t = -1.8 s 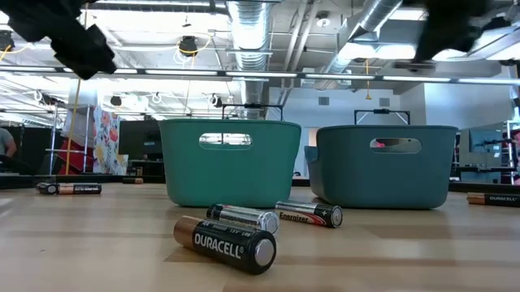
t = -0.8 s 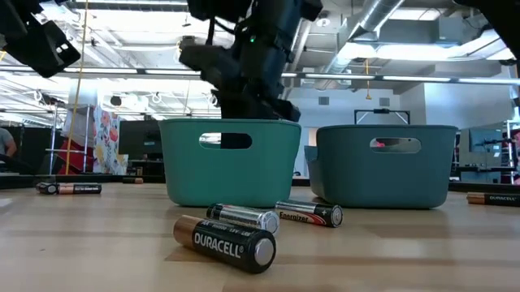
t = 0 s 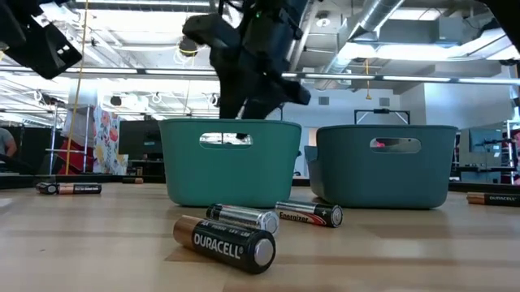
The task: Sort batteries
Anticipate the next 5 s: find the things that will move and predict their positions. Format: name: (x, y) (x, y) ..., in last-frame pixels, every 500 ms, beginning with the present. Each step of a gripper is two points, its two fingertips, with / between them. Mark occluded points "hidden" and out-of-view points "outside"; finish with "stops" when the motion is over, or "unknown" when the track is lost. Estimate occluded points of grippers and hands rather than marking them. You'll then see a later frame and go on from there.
black and copper Duracell battery: (224, 244) (224, 244) (224, 244) (224, 244) (224, 244) (174, 243) (171, 240) (230, 198) (290, 156) (338, 122) hidden
robot's left gripper: (53, 70)/(21, 46) (51, 99)/(17, 82) (71, 84)/(34, 67) (124, 59)/(80, 34) (210, 149)/(181, 139) (211, 285)/outside (181, 287)/outside (310, 61)/(313, 52) (361, 83)/(364, 81) (351, 132)/(353, 131) (347, 144)/(354, 141)
robot's right gripper: (222, 130)/(239, 138) (249, 64)/(262, 72) (336, 35)/(348, 46) outside/(517, 23) outside outside outside outside outside outside outside

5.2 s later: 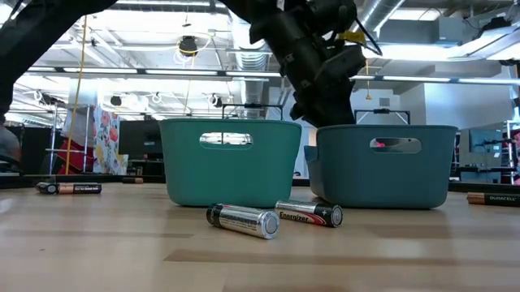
robot's left gripper: (347, 144)/(354, 141) (315, 127)/(322, 122) (284, 104)/(289, 97) (165, 45)/(167, 41) outside outside outside outside outside outside outside

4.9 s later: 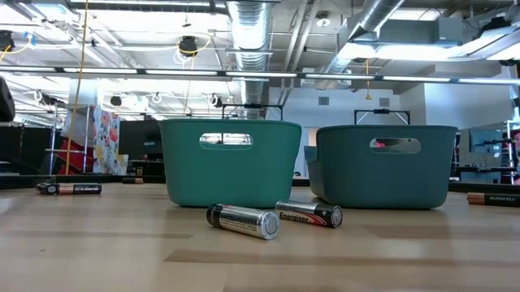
black and copper Duracell battery: hidden hidden hidden (66, 99) (204, 83) (310, 95) hidden hidden hidden hidden hidden
robot's left gripper: outside outside outside (70, 103)/(62, 103) (196, 89)/(194, 88) (319, 111)/(320, 110) (343, 155)/(346, 154) (338, 155)/(346, 152) (346, 131)/(356, 125) (308, 111)/(313, 108) (281, 99)/(285, 98)

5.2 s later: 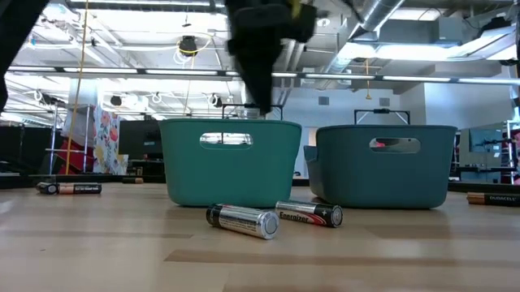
black battery with silver end: (46, 188) (46, 188) (46, 188) (46, 188) (39, 189) (31, 189) (43, 189) (61, 189) stops
black and copper Duracell battery: (80, 189) (80, 189) (80, 189) (80, 189) (78, 189) (77, 190) (94, 190) stops
silver and black battery: hidden hidden hidden hidden hidden (71, 188) (91, 188) (91, 187) (91, 187) (97, 181) (145, 132)
robot's left gripper: (263, 114)/(265, 113) (151, 97)/(155, 93) (80, 122)/(83, 121) (83, 160)/(85, 160) (88, 181)/(89, 184) (86, 195)/(86, 198) (99, 181)/(101, 183) (96, 180)/(98, 182) (84, 193)/(86, 196) (87, 192)/(88, 192) (138, 133)/(140, 133)

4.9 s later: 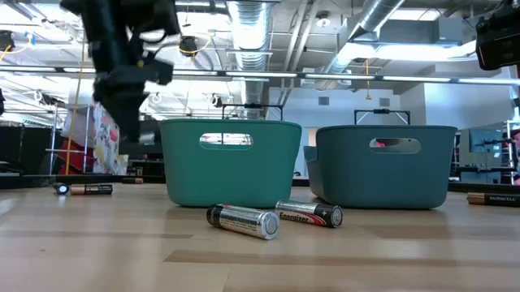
silver and black battery: (137, 138) (194, 97) hidden hidden hidden hidden hidden hidden hidden hidden hidden
robot's left gripper: (132, 142)/(133, 142) (194, 100)/(196, 99) (240, 132)/(242, 132) (243, 144)/(246, 143) (242, 144)/(247, 143) (242, 144)/(248, 143) (242, 144)/(248, 143) (239, 144)/(244, 144) (232, 90)/(235, 87) (179, 109)/(182, 109) (143, 152)/(143, 153)
robot's right gripper: outside outside outside outside outside outside outside outside outside (504, 132)/(512, 145) (459, 137)/(470, 148)

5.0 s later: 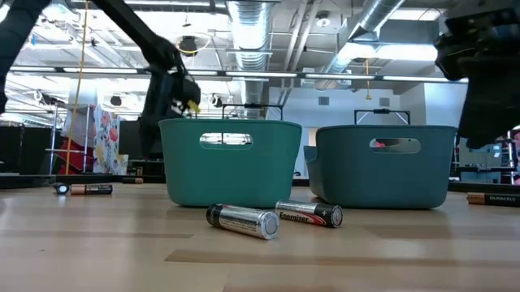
black and copper Duracell battery: (132, 181) (132, 181) (128, 181) (128, 180) (134, 178) (154, 141) hidden hidden hidden hidden (223, 108)
blue plastic basket: (382, 167) (375, 167) (372, 167) stops
robot's left gripper: (143, 152)/(143, 153) (137, 165)/(135, 166) (124, 178)/(123, 179) (120, 184)/(119, 185) (130, 174)/(130, 175) (161, 138)/(161, 138) (186, 123)/(187, 123) (189, 122)/(190, 122) (189, 122)/(190, 121) (200, 119)/(201, 119) (240, 101)/(240, 100)
robot's right gripper: (459, 137)/(470, 148) (447, 139)/(458, 149) (447, 138)/(457, 148) (445, 135)/(455, 146) (445, 135)/(456, 146) (444, 134)/(455, 145) (441, 131)/(452, 143) stops

